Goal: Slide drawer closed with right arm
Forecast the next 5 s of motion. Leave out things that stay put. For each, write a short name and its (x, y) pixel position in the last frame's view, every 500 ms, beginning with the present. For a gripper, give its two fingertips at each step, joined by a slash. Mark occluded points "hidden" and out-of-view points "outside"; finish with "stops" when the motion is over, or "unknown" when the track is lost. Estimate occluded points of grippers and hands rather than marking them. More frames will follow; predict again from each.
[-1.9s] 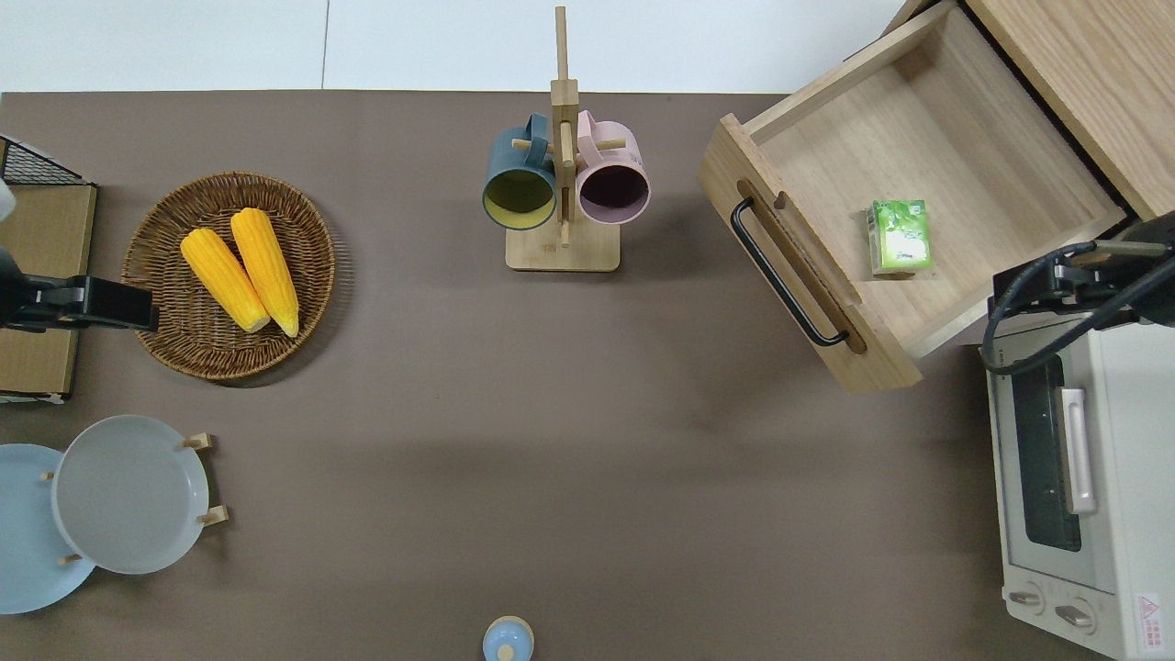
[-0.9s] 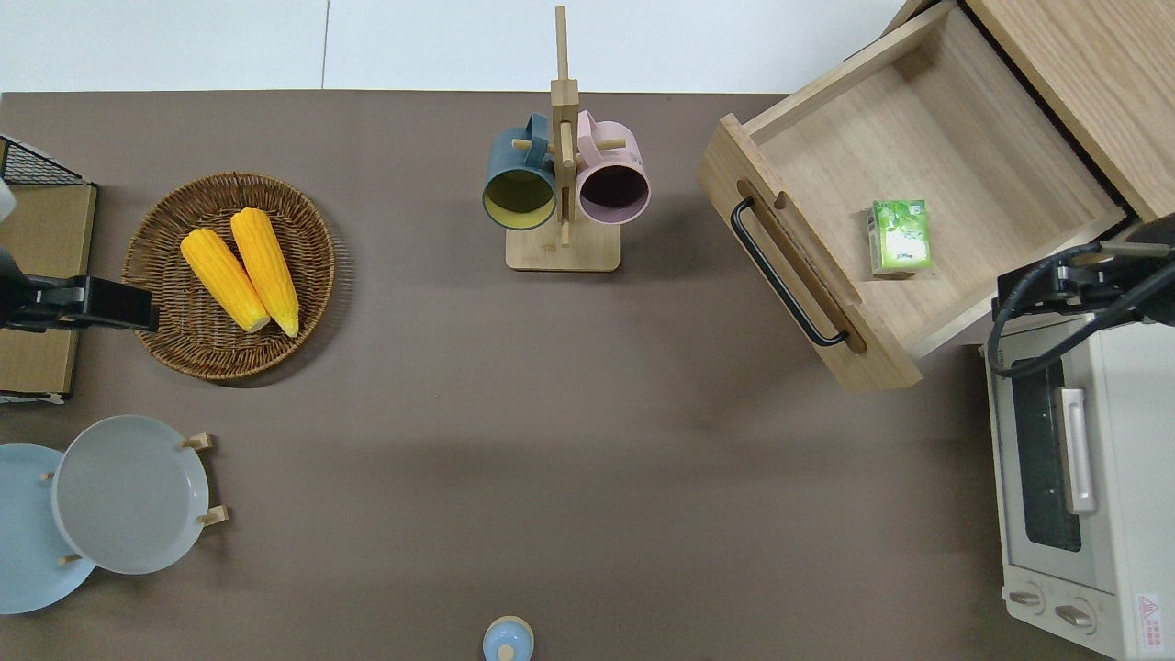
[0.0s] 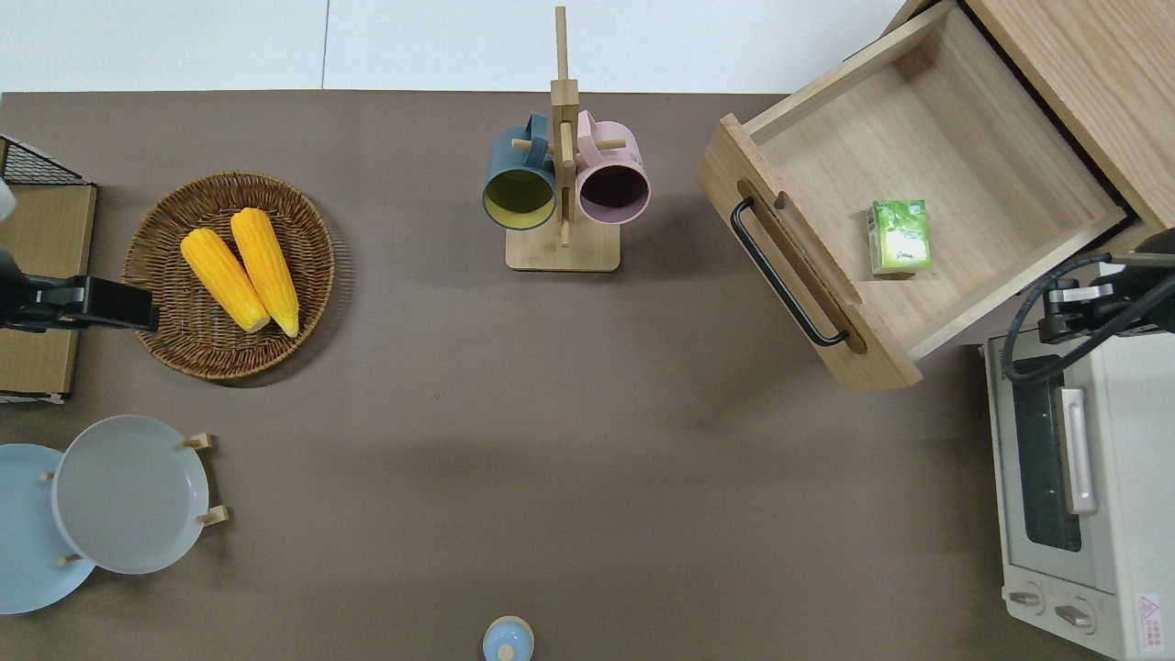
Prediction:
wooden drawer with black handle: (913, 195) (913, 195) (913, 195) (913, 195) (913, 195) (913, 195) (913, 195) (913, 195) (913, 195) (913, 195) (950, 170)
right gripper: (1041, 319)/(1041, 338) (1043, 321)/(1043, 339) (1074, 345)/(1074, 364) (1021, 359)/(1021, 377) (897, 374)/(900, 392) (792, 356)/(799, 373) (738, 323)/(747, 338) (738, 301)/(747, 315) (754, 282)/(763, 297) (771, 264)/(781, 279) (816, 238)/(825, 252)

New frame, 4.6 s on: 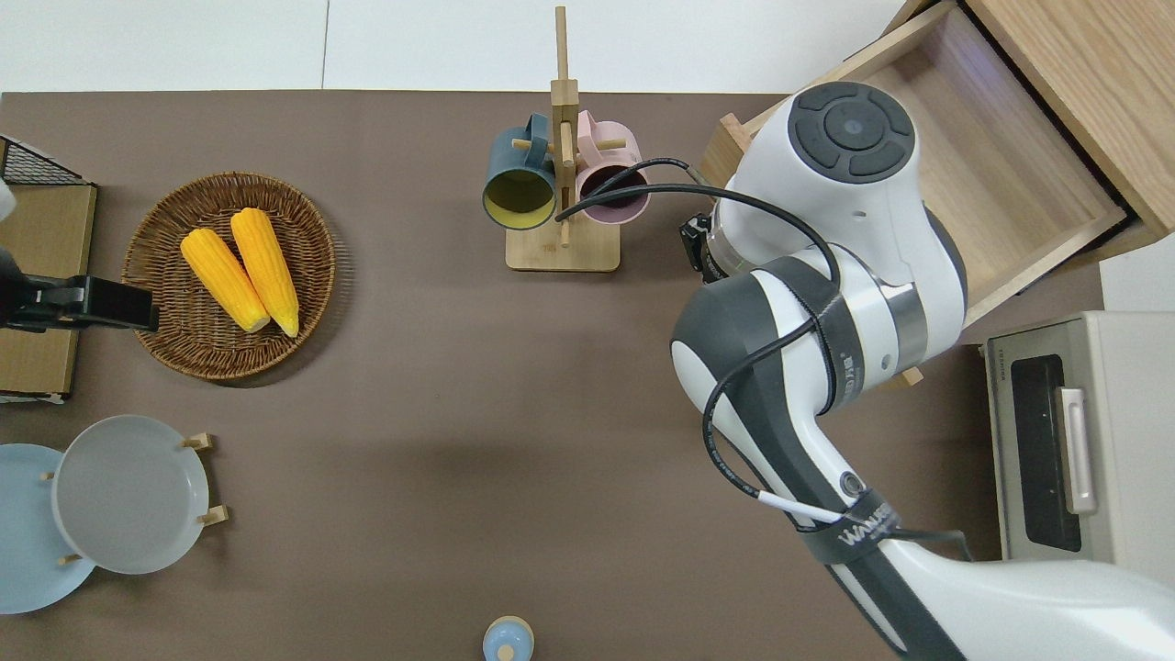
wooden drawer with black handle: (913, 195) (960, 164) (1007, 134) (1049, 107) (1072, 92) (1096, 77) (1113, 66) stops
right gripper: (775, 261)/(784, 275) (827, 232)/(836, 247) (878, 203)/(888, 218) (925, 178)/(934, 192) (953, 166)/(962, 180) (980, 154)/(990, 168) (1001, 146)/(1010, 160) (1002, 148)/(1011, 162) (1004, 150)/(1013, 164) (969, 174)/(978, 189) (942, 224)/(950, 239)

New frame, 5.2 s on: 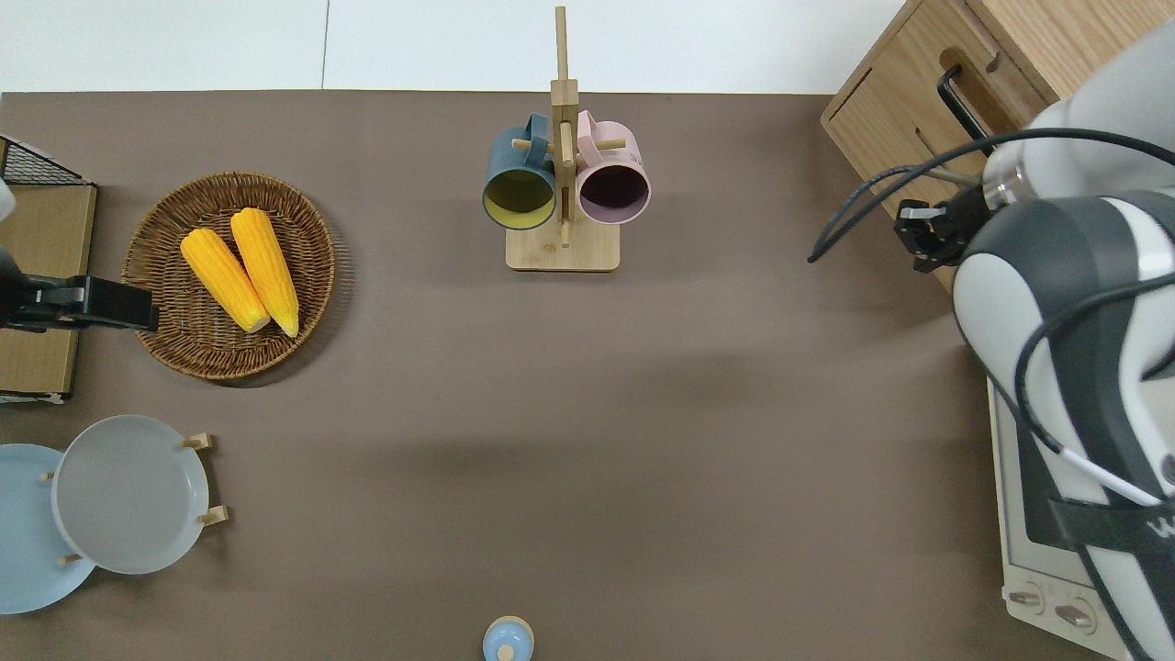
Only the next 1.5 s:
right gripper: (949, 244)/(957, 259) (1029, 302)/(1033, 318) (1064, 341)/(1064, 359) (1044, 340)/(1044, 360)

